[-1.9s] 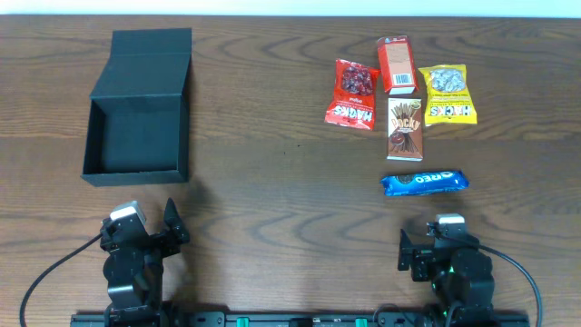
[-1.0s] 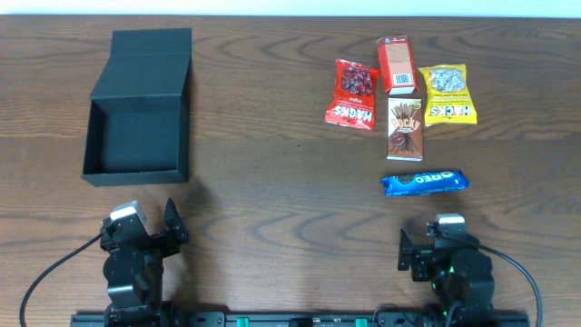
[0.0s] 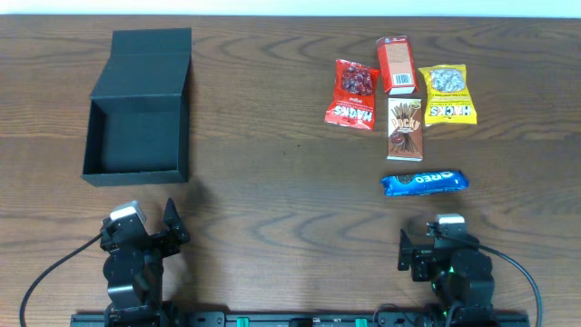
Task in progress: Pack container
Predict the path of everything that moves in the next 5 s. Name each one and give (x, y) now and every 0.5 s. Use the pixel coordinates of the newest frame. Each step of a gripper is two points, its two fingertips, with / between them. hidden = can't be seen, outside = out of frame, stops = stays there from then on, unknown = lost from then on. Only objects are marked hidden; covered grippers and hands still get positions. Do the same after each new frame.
black box with hinged lid: (140, 108) (140, 108) (140, 108) (140, 108) (140, 108) (151, 107) (193, 109) (221, 118) (241, 134) stops
robot's left gripper: (127, 215)/(170, 201) (123, 189)/(167, 178) (117, 134)/(167, 130) (126, 105)/(172, 107) (150, 133)/(151, 133) (197, 137)/(198, 137) (259, 128)/(259, 128) (289, 151)/(290, 151) (294, 185)/(294, 185) (289, 112)/(292, 113) (279, 128)/(286, 128)

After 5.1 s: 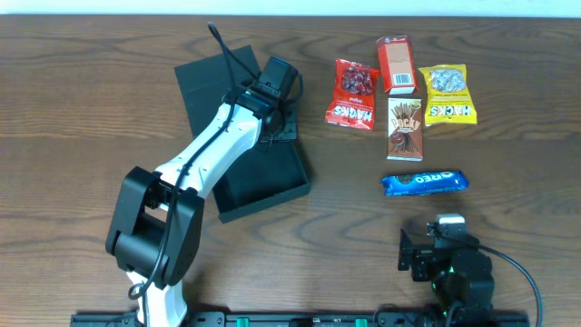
black box with hinged lid: (241, 134) (244, 134) (249, 124) (255, 117) (267, 116) (279, 116) (284, 115) stops
robot's left gripper: (277, 131)/(286, 131) (285, 133)/(294, 132) (290, 132)/(300, 130) (294, 136)/(295, 136) (302, 127)/(302, 127) (326, 134)/(329, 134) (301, 93)/(343, 89) (174, 50)/(222, 45) (143, 52)/(186, 42) (151, 56)/(195, 47) (155, 55)/(198, 47)
robot's right gripper: (401, 231)/(446, 227) (401, 231)/(446, 227) (401, 231)/(446, 227) (401, 231)/(446, 227) (401, 231)/(446, 227) (401, 231)/(446, 227) (401, 231)/(446, 227) (401, 231)/(446, 227) (401, 230)/(446, 227) (400, 194)/(428, 203) (432, 175)/(438, 202)

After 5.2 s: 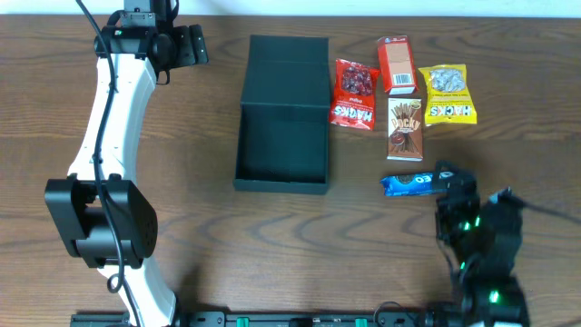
blue Oreo pack: (424, 183) (424, 183) (424, 183) (424, 183) (424, 183) (424, 180) (428, 171) (393, 136) (347, 120) (309, 112) (295, 127)
robot's left gripper: (156, 54)/(199, 47) (156, 55)/(199, 47) (158, 55)/(200, 47) (158, 54)/(200, 46) (158, 54)/(200, 46) (158, 54)/(200, 46) (158, 54)/(200, 46) (155, 54)/(198, 47) (132, 58)/(176, 49) (126, 62)/(169, 52) (126, 65)/(169, 54)
robot's right gripper: (436, 159)/(438, 194) (406, 123)/(415, 161) (403, 153)/(406, 193) (406, 171)/(411, 210) (407, 166)/(417, 200) (409, 174)/(415, 193) (417, 167)/(424, 181) (377, 129)/(386, 143) (315, 111)/(327, 121) (299, 115)/(311, 125) (282, 126)/(289, 140)

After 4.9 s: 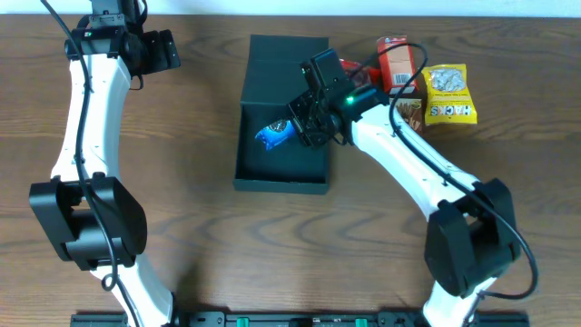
blue Oreo pack: (298, 124) (285, 141) (282, 151) (282, 153) (282, 154) (282, 155) (282, 157) (282, 160) (281, 164) (276, 176) (277, 182)
robot's right gripper: (283, 122)/(291, 135) (272, 139)/(278, 154) (272, 148)/(276, 162) (257, 139)/(266, 166) (239, 113)/(264, 145) (265, 128)/(269, 127) (288, 128)/(288, 128) (301, 156)/(301, 156) (284, 146)/(284, 146) (273, 166)/(273, 166) (267, 174)/(267, 174)

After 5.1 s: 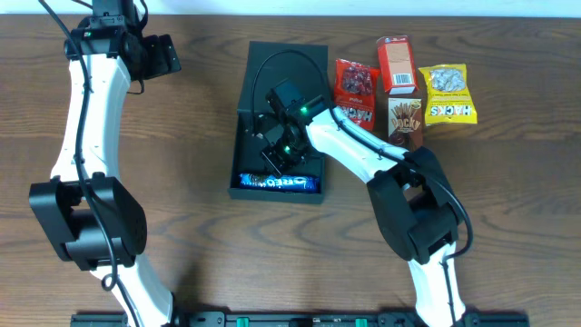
robot's right gripper: (266, 175)/(266, 175) (269, 180)/(269, 180) (287, 84)/(296, 79) (380, 55)/(418, 49) (397, 42)/(441, 37) (376, 47)/(414, 41) (370, 55)/(407, 49) (333, 54)/(365, 48) (331, 60)/(364, 61) (335, 75)/(367, 77) (335, 84)/(367, 86)

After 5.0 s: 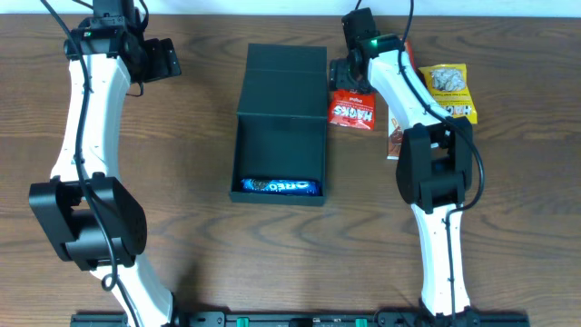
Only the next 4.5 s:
red Hacks candy bag: (354, 94) (355, 89) (360, 67) (286, 118) (274, 141) (263, 154) stops
robot's right gripper: (335, 84)/(367, 86) (349, 86)/(356, 87) (347, 59)/(355, 60) (274, 117)/(282, 115) (268, 145)/(276, 145) (257, 146)/(264, 146) (246, 142)/(264, 142) (260, 154)/(260, 154) (257, 163)/(257, 163) (284, 149)/(284, 149)

